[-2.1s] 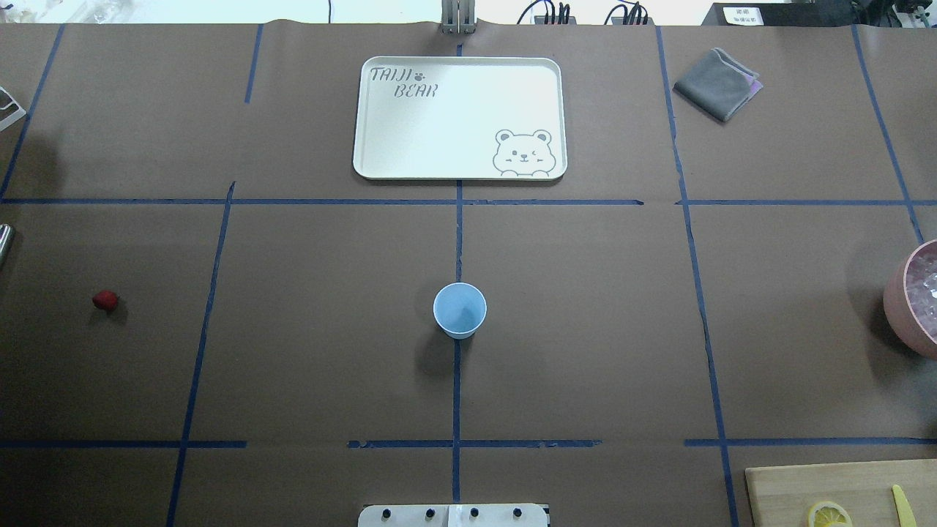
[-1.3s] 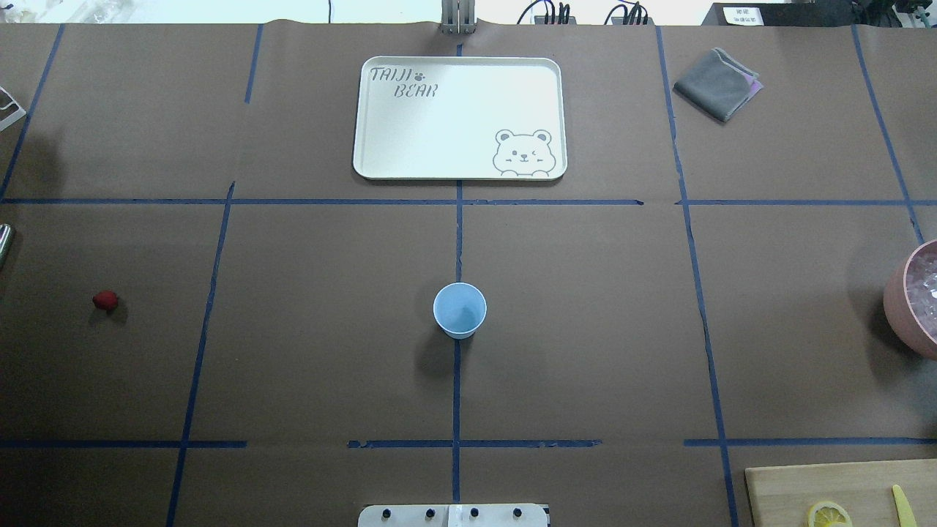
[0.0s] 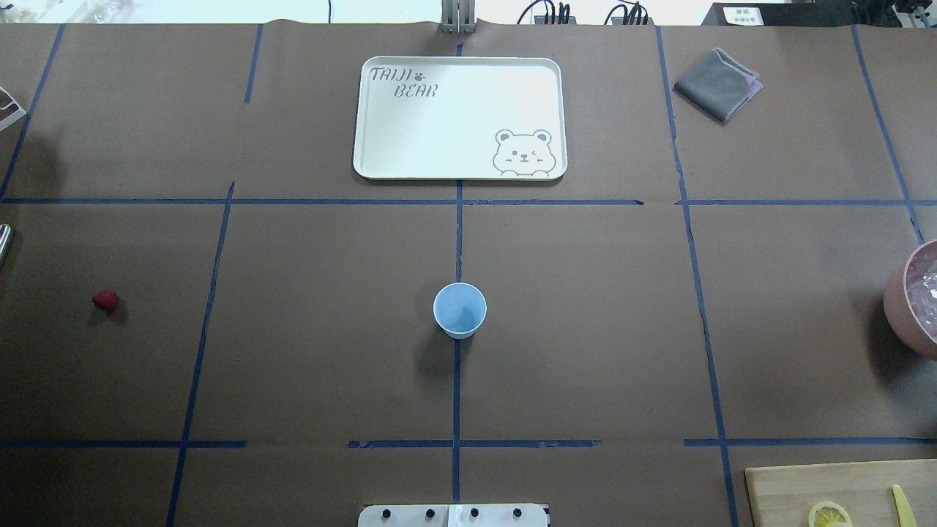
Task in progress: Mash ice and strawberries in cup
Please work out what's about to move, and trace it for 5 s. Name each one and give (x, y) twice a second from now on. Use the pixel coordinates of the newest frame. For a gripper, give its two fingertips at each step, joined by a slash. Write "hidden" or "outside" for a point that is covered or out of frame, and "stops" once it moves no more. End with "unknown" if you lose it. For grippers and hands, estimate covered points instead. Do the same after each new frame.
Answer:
robot's right gripper: outside outside outside outside outside outside outside (935, 301)/outside stops

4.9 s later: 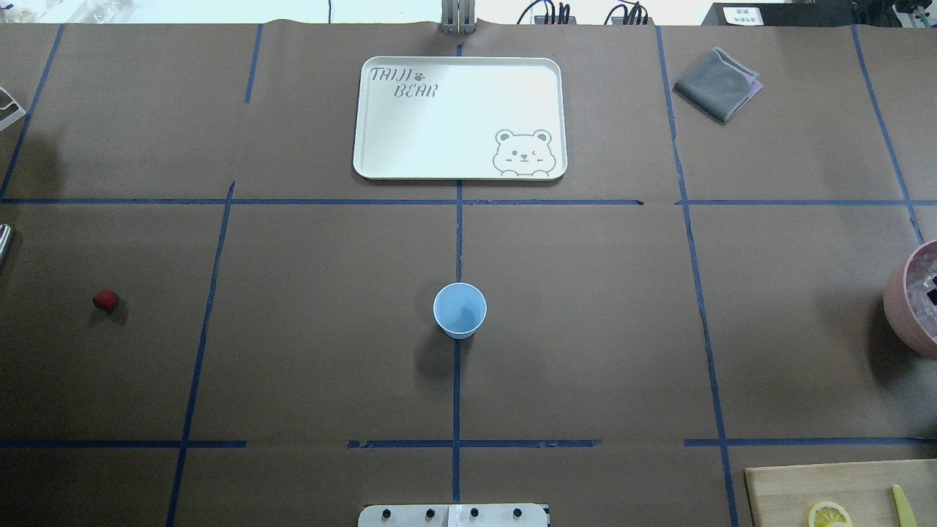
robot's right gripper: (933, 299)/outside (934, 299)/outside outside outside (913, 179)/(928, 177) (731, 183)/(746, 184) (568, 236)/(584, 237) (491, 303)/(507, 304) (460, 313)/(476, 315) (455, 304)/(470, 305) (445, 300)/(460, 301)

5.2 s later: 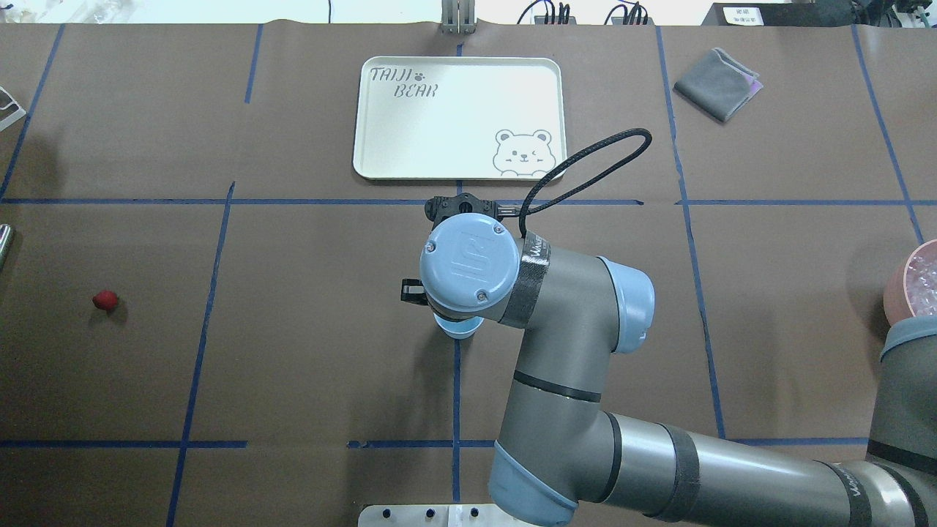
robot's right gripper: (444, 300)/(460, 301) (445, 300)/(463, 301) (436, 296)/(485, 301) (477, 251)/(544, 254) (650, 195)/(719, 181) (816, 200)/(880, 188) outside outside outside stops

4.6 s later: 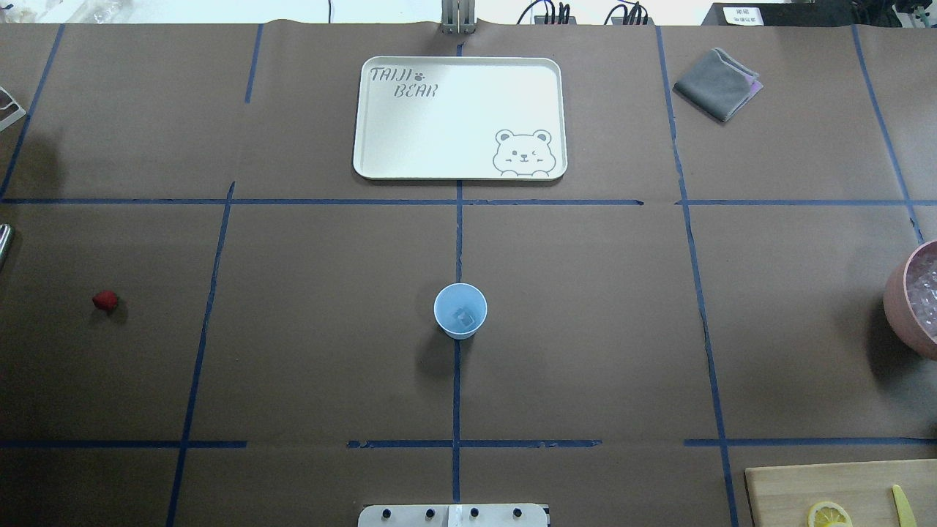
robot's right gripper: outside outside outside outside outside outside outside outside (915, 187)/(930, 184) (711, 167)/(726, 167) (533, 243)/(549, 244)

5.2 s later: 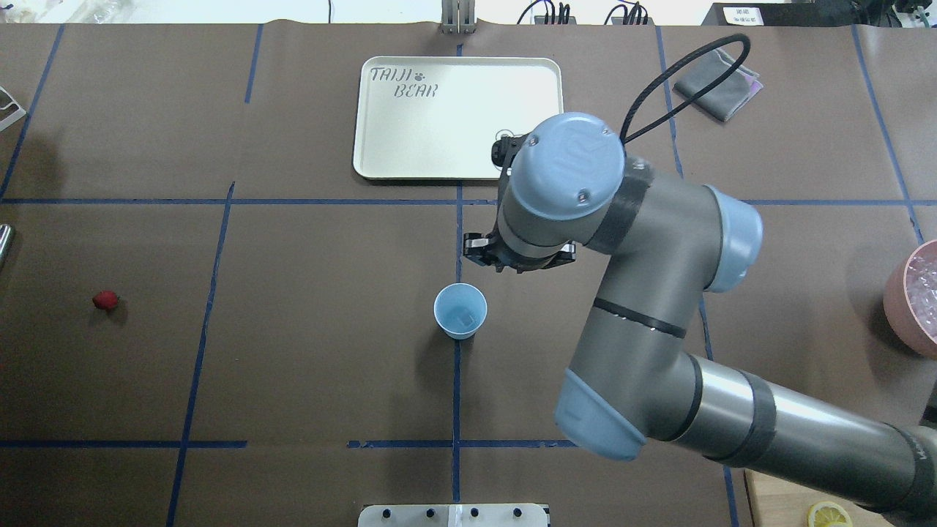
robot's right gripper: (503, 263)/(519, 264) (460, 287)/(476, 288) (451, 297)/(467, 297) (450, 303)/(469, 303) (433, 303)/(487, 303) (460, 278)/(524, 280) (585, 240)/(651, 241) (751, 229)/(817, 226) (885, 259)/outside (915, 285)/outside (930, 302)/outside

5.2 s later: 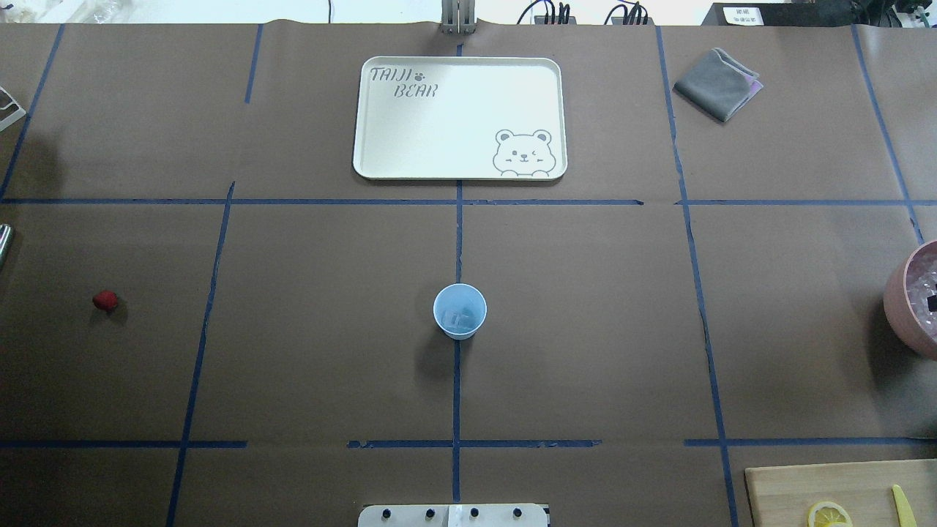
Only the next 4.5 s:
robot's right gripper: (932, 305)/outside (936, 311)/outside outside outside outside outside outside outside (891, 214)/(904, 215) (688, 184)/(702, 185)

